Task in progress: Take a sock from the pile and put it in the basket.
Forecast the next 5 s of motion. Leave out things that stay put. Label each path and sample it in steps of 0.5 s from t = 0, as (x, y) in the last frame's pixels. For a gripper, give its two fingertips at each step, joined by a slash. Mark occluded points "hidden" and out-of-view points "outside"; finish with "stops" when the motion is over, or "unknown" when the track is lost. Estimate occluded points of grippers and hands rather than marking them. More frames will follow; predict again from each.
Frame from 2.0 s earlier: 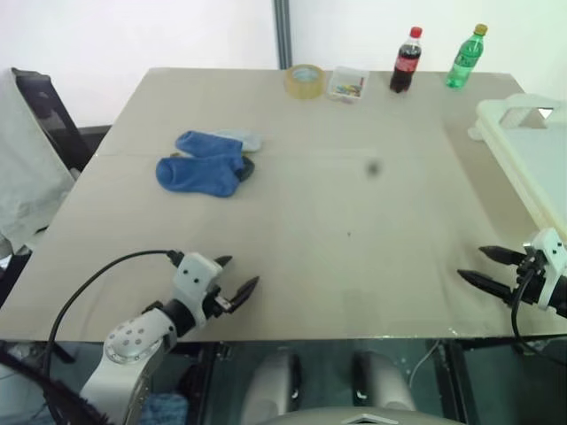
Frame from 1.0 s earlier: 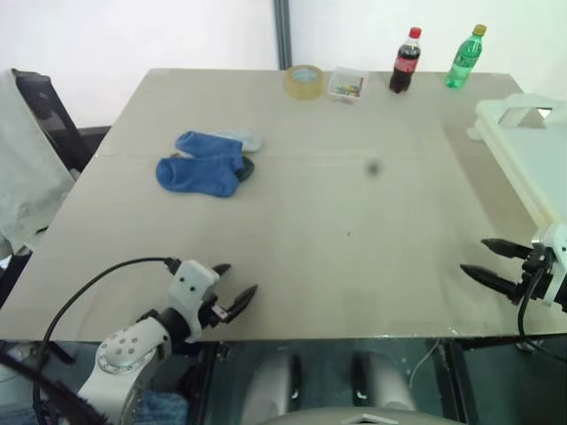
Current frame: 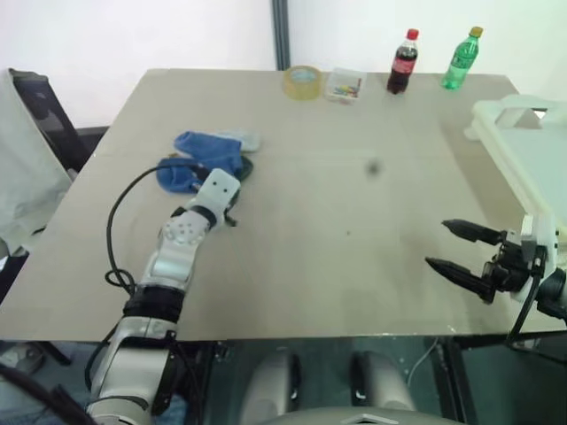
blue ankle sock: (200, 174) (233, 184) (274, 197) (315, 209) (315, 208) (310, 206) (356, 228) (366, 229) stops
left gripper: (214, 184)/(239, 191) (239, 191)/(250, 199) (267, 202)/(282, 216) (296, 213)/(314, 234) (254, 206)/(276, 222) (253, 202)/(275, 217) (255, 205)/(276, 220) (251, 198)/(271, 215) (234, 178)/(258, 191) (226, 166)/(250, 176) (230, 157)/(239, 161)
right gripper: (441, 222)/(424, 258) (425, 218)/(405, 249) (399, 214)/(377, 240) (374, 210)/(349, 231) (353, 220)/(346, 228) (347, 218)/(344, 222) (400, 236)/(397, 242) (415, 240)/(406, 253) (421, 219)/(409, 235) (417, 212)/(404, 228) (415, 207)/(401, 224)

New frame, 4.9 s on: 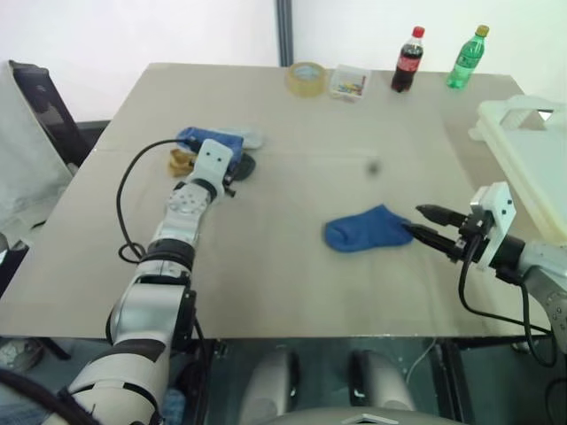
blue ankle sock: (213, 146) (231, 140) (304, 167) (322, 174) (321, 173) (319, 170) (318, 168) (318, 168) (318, 168) (324, 171) (331, 174)
left gripper: (227, 159)/(236, 164) (244, 147)/(252, 150) (318, 174)/(326, 177) (333, 160)/(354, 166) (317, 151)/(340, 159) (282, 148)/(305, 155) (262, 147)/(285, 154) (265, 153)/(287, 160) (270, 160)/(291, 167) (281, 165)/(295, 170) (291, 169)/(298, 173)
right gripper: (415, 207)/(401, 224) (415, 209)/(400, 225) (424, 207)/(408, 222) (415, 203)/(398, 216) (389, 195)/(375, 205) (363, 186)/(351, 194) (344, 183)/(336, 187) (347, 182)/(340, 186) (350, 183)/(344, 188) (361, 185)/(356, 190) (372, 188)/(367, 191)

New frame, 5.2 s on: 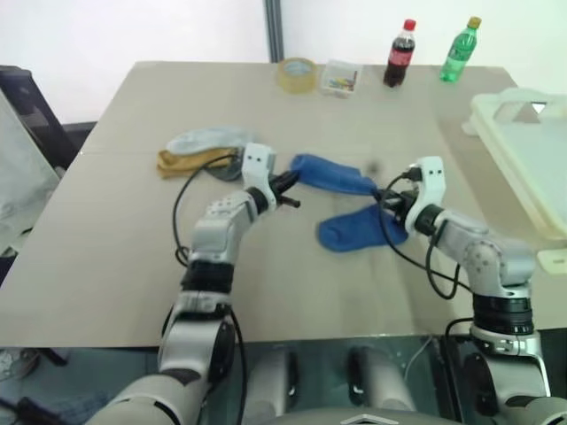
blue ankle sock: (362, 229) (362, 229) (362, 229) (363, 229) (364, 226) (364, 224) (363, 222) (356, 219) stops
blue ankle sock: (333, 175) (366, 219) (367, 220) (365, 220) (365, 222) (365, 220) (364, 218) (357, 215) stops
left gripper: (295, 171)/(299, 174) (336, 222)/(340, 226) (337, 228)/(341, 231) (336, 230)/(340, 233) (331, 229)/(335, 232) (328, 223)/(332, 226) (327, 221)/(334, 225) (320, 220)/(341, 228) (329, 214)/(341, 222) (343, 200)/(339, 209) (351, 181)/(342, 204)
right gripper: (377, 189)/(372, 192) (406, 205)/(401, 208) (411, 211)/(407, 214) (406, 208)/(402, 211) (408, 230)/(401, 236) (409, 222)/(392, 231) (393, 190)/(371, 197) (380, 201)/(359, 205) (377, 199)/(356, 206) (376, 198)/(355, 207) (373, 195)/(352, 210)

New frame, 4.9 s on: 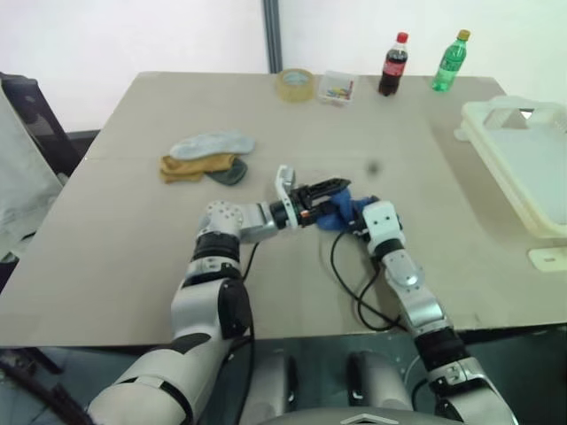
blue ankle sock: (356, 216) (355, 216) (352, 217) (351, 218) (352, 219) (352, 218) (350, 216) (350, 213) (362, 211) (369, 213) (378, 215)
blue ankle sock: (359, 212) (359, 211) (353, 215) (351, 215) (352, 216) (352, 215) (350, 213) (350, 211) (362, 208) (369, 210) (378, 212)
left gripper: (351, 182)/(342, 205) (353, 178)/(344, 202) (338, 200)/(331, 216) (341, 217)/(336, 228) (348, 222)/(341, 237) (344, 209)/(339, 227) (327, 196)/(326, 217) (320, 184)/(322, 206) (344, 177)/(345, 201) (353, 176)/(352, 200) (377, 188)/(370, 211)
right gripper: (373, 196)/(353, 210) (371, 195)/(352, 211) (369, 194)/(349, 206) (368, 192)/(348, 204) (369, 193)/(350, 205) (369, 194)/(349, 207) (366, 194)/(347, 207) (368, 193)/(347, 207) (367, 190)/(350, 208) (381, 199)/(366, 219) (428, 202)/(400, 200)

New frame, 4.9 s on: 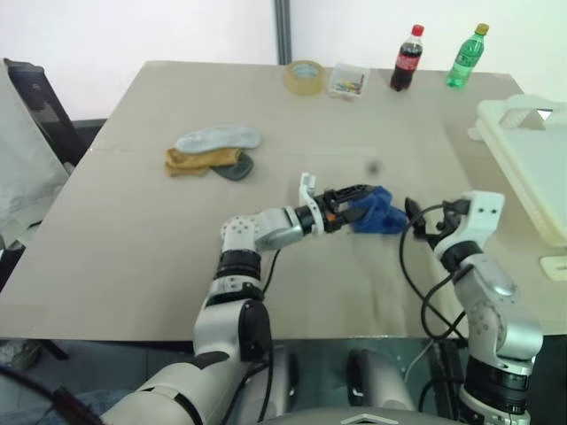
blue ankle sock: (378, 215) (378, 215) (378, 215) (380, 216) (380, 216) (384, 216) (423, 207) (510, 177) (529, 175) (548, 173) (553, 172)
blue ankle sock: (378, 212) (378, 212) (378, 212) (380, 213) (380, 213) (384, 213) (423, 204) (510, 174) (529, 172) (548, 171) (553, 169)
left gripper: (375, 188)/(369, 210) (384, 191)/(376, 213) (384, 195)/(377, 216) (382, 196)/(375, 217) (371, 201)/(364, 218) (356, 212)/(357, 222) (365, 203)/(379, 232) (385, 193)/(398, 226) (376, 181)/(392, 211) (368, 169)/(386, 196) (339, 169)/(360, 191)
right gripper: (434, 202)/(407, 197) (401, 205)/(375, 210) (388, 209)/(377, 211) (389, 214)/(381, 216) (392, 221)/(386, 225) (396, 222)/(392, 226) (437, 211)/(432, 215) (524, 178)/(520, 182) outside outside (546, 156)/(524, 158)

